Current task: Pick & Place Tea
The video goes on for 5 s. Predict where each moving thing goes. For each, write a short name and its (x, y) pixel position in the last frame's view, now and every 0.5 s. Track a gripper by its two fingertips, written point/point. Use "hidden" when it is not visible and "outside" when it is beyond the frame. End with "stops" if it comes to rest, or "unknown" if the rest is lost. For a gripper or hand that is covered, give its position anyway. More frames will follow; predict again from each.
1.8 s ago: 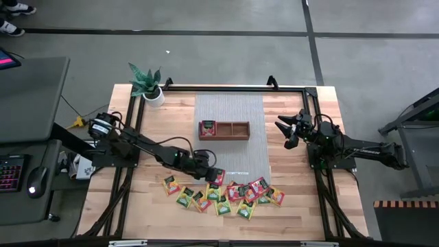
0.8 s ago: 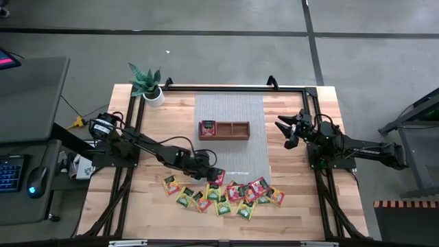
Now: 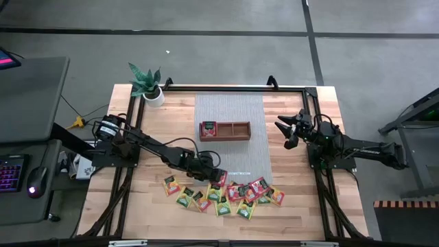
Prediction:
robot's left gripper: (211, 178)/(218, 180) (211, 177)/(214, 178) (213, 176)/(213, 176) (214, 173)/(214, 173) (213, 166)/(213, 166) (218, 165)/(220, 166) (224, 169)/(234, 174) (222, 171)/(232, 177) (213, 163)/(224, 168) (217, 165)/(227, 171) (219, 164)/(230, 170)

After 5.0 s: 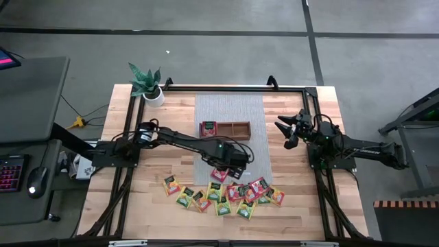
robot's left gripper: (219, 164)/(230, 170) (218, 167)/(229, 173) (218, 169)/(227, 175) (221, 171)/(222, 171) (219, 161)/(219, 161) (218, 152)/(218, 152) (209, 122)/(209, 122) (210, 117)/(210, 117) (211, 118)/(211, 118) stops

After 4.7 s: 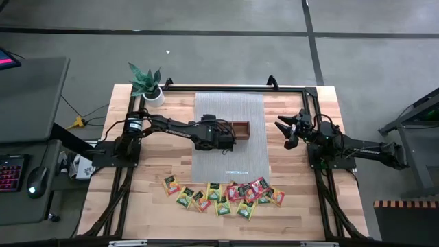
robot's left gripper: (210, 121)/(210, 121) (210, 122)/(211, 122) (208, 121)/(212, 122) (206, 120)/(214, 121) (212, 116)/(220, 119) (223, 114)/(231, 119) (242, 131)/(246, 139) (223, 137)/(227, 145) (195, 131)/(197, 137) (186, 131)/(187, 137) (186, 134)/(187, 140)

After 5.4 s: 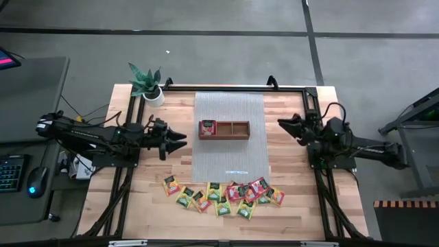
robot's right gripper: (279, 123)/(278, 120) (267, 132)/(269, 130) (259, 158)/(263, 156) (251, 174)/(256, 172) (244, 188)/(247, 186) (243, 189)/(247, 186) stops

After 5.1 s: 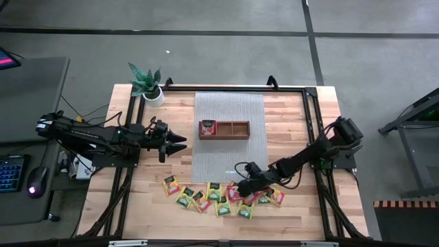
robot's right gripper: (237, 192)/(242, 190) (234, 193)/(237, 192) (238, 191)/(238, 191) (241, 185)/(241, 185) (240, 186)/(242, 184) (240, 187)/(243, 185) (238, 190)/(240, 188) (239, 188)/(241, 186) (232, 187)/(236, 182) (229, 197)/(234, 192) (233, 195)/(233, 195)

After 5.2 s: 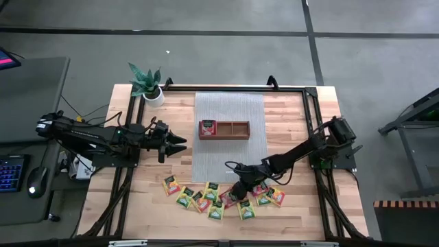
red tea packet: (229, 198) (228, 179) (234, 135) (224, 124) (209, 121) (206, 122) (207, 127) stops
robot's left gripper: (187, 141)/(187, 148) (187, 142)/(186, 148) (187, 142)/(186, 148) (187, 142)/(186, 148) (185, 149)/(185, 156) (185, 152)/(184, 159) stops
robot's right gripper: (232, 194)/(232, 194) (233, 174)/(233, 174) (237, 131)/(237, 131) (225, 120)/(225, 120) (212, 114)/(212, 114) (207, 116)/(207, 116) (209, 123)/(209, 123) (210, 125)/(210, 125) (209, 125)/(209, 125) (208, 126)/(207, 119) (206, 122)/(206, 114)

